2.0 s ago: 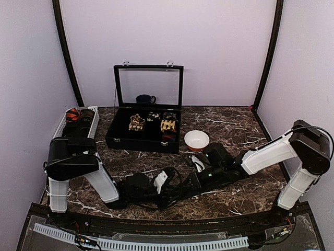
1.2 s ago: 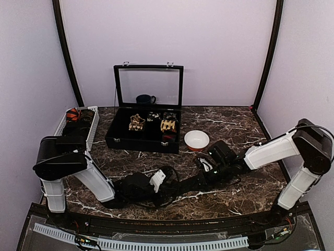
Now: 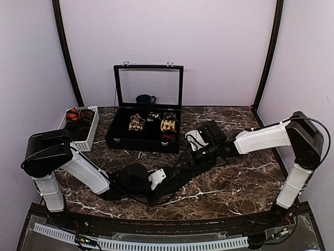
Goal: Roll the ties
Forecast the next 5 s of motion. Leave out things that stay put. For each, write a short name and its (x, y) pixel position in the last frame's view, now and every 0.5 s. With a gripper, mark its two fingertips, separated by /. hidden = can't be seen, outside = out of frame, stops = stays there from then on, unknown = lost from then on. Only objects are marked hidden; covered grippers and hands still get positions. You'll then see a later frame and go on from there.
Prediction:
black tie: (183, 177) (188, 181) (191, 183) (190, 182) (190, 182) (191, 181) (190, 181) (189, 180) (190, 179) stops
left gripper: (171, 190)/(169, 183) (171, 190)/(169, 183) (171, 190)/(169, 183) (171, 190)/(169, 183) (172, 194)/(170, 182) (170, 199)/(166, 180) (170, 198)/(166, 181) (174, 193)/(171, 183) (179, 189)/(177, 181) (181, 188)/(178, 179) (180, 190)/(177, 177)
right gripper: (175, 166)/(180, 169) (185, 174)/(189, 177) (184, 178)/(189, 182) (176, 180)/(181, 185) (176, 181)/(181, 185) (176, 182)/(181, 185) (177, 181)/(182, 185) (179, 180)/(184, 184) (180, 175)/(185, 180) stops

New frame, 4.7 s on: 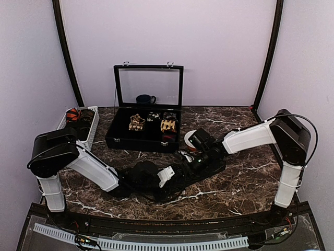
left gripper: (181, 188)/(178, 179) (179, 192)/(176, 176) (177, 193)/(173, 174) (181, 191)/(177, 176) (178, 188)/(176, 178) (173, 189)/(172, 180) (175, 188)/(174, 179) (176, 188)/(175, 179) (176, 188)/(174, 179) (176, 189)/(174, 178) (180, 191)/(176, 176)
right gripper: (179, 174)/(184, 178) (181, 176)/(185, 180) (182, 178)/(186, 181) (183, 178)/(187, 181) (185, 171)/(190, 175) (184, 169)/(189, 172) (183, 169)/(189, 173) (180, 172)/(185, 176) (175, 174)/(180, 178) (176, 175)/(181, 179) (180, 176)/(185, 180)

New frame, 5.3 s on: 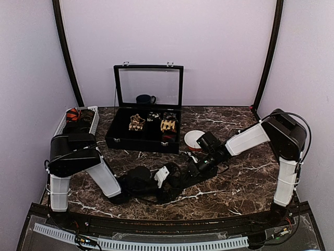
right gripper: (183, 177)/(187, 180) (183, 172)/(188, 175) (182, 171)/(187, 174) (182, 173)/(186, 176) (185, 174)/(189, 177) (187, 173)/(191, 176) (185, 166)/(190, 170) (184, 163)/(190, 167) (185, 161)/(190, 164) (185, 163)/(190, 165) (185, 166)/(190, 169)

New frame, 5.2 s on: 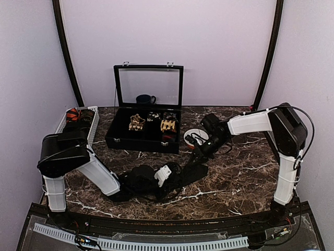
right gripper: (186, 166)/(190, 169) (202, 167)/(207, 170) (205, 167)/(209, 170) (196, 161)/(201, 163) (179, 164)/(185, 167) (178, 168)/(183, 172) (182, 172)/(187, 176) (188, 174)/(192, 178) (188, 174)/(192, 177) (180, 167)/(186, 171) (176, 168)/(183, 172)

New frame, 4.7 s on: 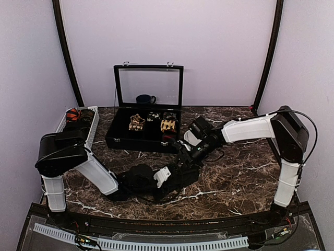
left gripper: (178, 188)/(175, 177) (178, 188)/(175, 177) (178, 188)/(175, 177) (178, 188)/(175, 176) (177, 192)/(173, 174) (183, 188)/(179, 172) (184, 185)/(181, 174) (182, 185)/(179, 174) (182, 185)/(179, 174) (183, 184)/(181, 173) (184, 183)/(182, 173)
right gripper: (175, 164)/(182, 168) (177, 171)/(183, 175) (178, 172)/(184, 176) (178, 172)/(184, 176) (181, 174)/(186, 178) (186, 174)/(190, 178) (188, 172)/(193, 176) (185, 170)/(191, 175) (181, 168)/(187, 173) (182, 167)/(188, 171) (183, 165)/(189, 170)

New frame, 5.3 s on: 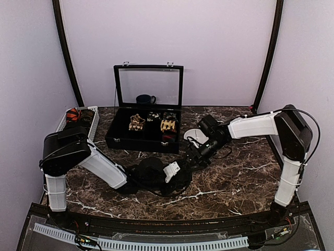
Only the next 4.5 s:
black tie: (182, 177) (182, 177) (182, 177) (184, 176) (181, 178) (179, 180) (178, 181) (177, 181) (174, 175) (171, 164)
left gripper: (185, 183)/(183, 173) (185, 183)/(183, 173) (183, 187)/(178, 169) (188, 183)/(184, 169) (185, 184)/(181, 172) (182, 186)/(178, 174) (179, 187)/(176, 175) (173, 189)/(169, 173) (166, 183)/(161, 171) (156, 169)/(151, 164)
right gripper: (183, 164)/(190, 168) (181, 168)/(187, 173) (184, 170)/(189, 174) (187, 170)/(192, 174) (187, 172)/(192, 177) (182, 173)/(188, 178) (179, 175)/(185, 179) (179, 176)/(184, 180) (178, 171)/(181, 174) (174, 159)/(177, 163)

